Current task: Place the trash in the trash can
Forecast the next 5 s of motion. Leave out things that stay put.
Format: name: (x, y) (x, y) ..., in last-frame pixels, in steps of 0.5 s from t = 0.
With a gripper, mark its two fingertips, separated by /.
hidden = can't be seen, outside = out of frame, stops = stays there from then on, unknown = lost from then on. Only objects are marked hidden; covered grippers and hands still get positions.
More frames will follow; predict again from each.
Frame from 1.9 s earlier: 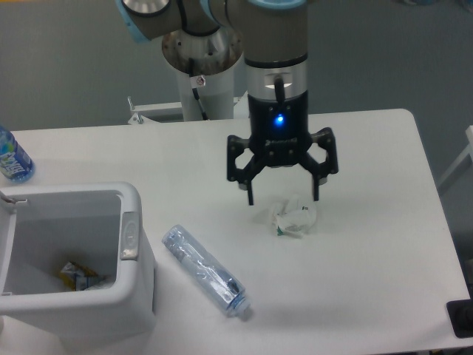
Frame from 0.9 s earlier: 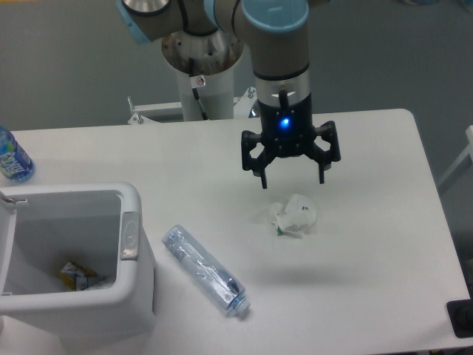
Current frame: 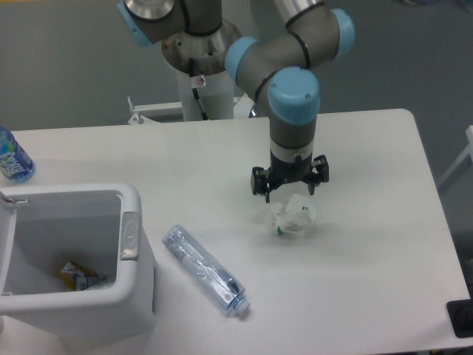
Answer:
crumpled white wrapper: (294, 216) (294, 216) (294, 216) (306, 217) (319, 232) (276, 240) (208, 242) (144, 255) (79, 268) (72, 270) (72, 270)
gripper: (310, 189)/(270, 197) (315, 208)/(279, 222) (322, 210)/(287, 226) (305, 215)/(291, 221) (309, 218)/(307, 219) (306, 254)/(303, 255) (175, 232)/(171, 231) (78, 230)/(67, 227) (91, 233)/(22, 218) (190, 248)/(130, 248) (278, 261)/(230, 272)

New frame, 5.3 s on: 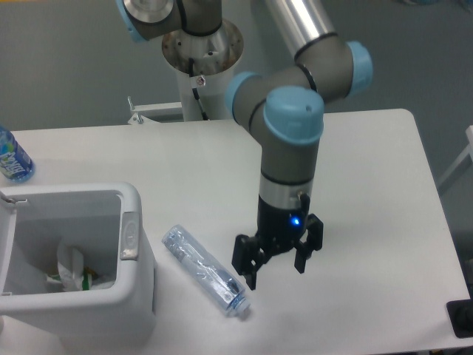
clear plastic bottle: (205, 270) (205, 270) (205, 270) (205, 270) (205, 270) (207, 267) (218, 260) (232, 264) (260, 256) (229, 232) (146, 234)
gripper: (298, 268)/(253, 283) (301, 287)/(260, 303) (290, 305)/(251, 322) (269, 302)/(231, 319) (266, 307)/(237, 322) (252, 309)/(233, 318) (249, 313)/(239, 317) (267, 320)/(256, 324) (306, 313)/(294, 316) (279, 270)/(263, 271) (119, 262)/(100, 261)

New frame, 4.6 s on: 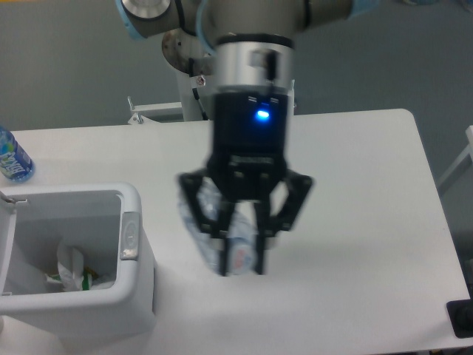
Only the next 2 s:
clear plastic bottle: (218, 226) (126, 236) (54, 251) (63, 255) (66, 254)
gripper: (255, 263)/(239, 264) (96, 264)/(76, 261) (36, 302)/(16, 299) (79, 296)/outside (315, 259)/(242, 269)

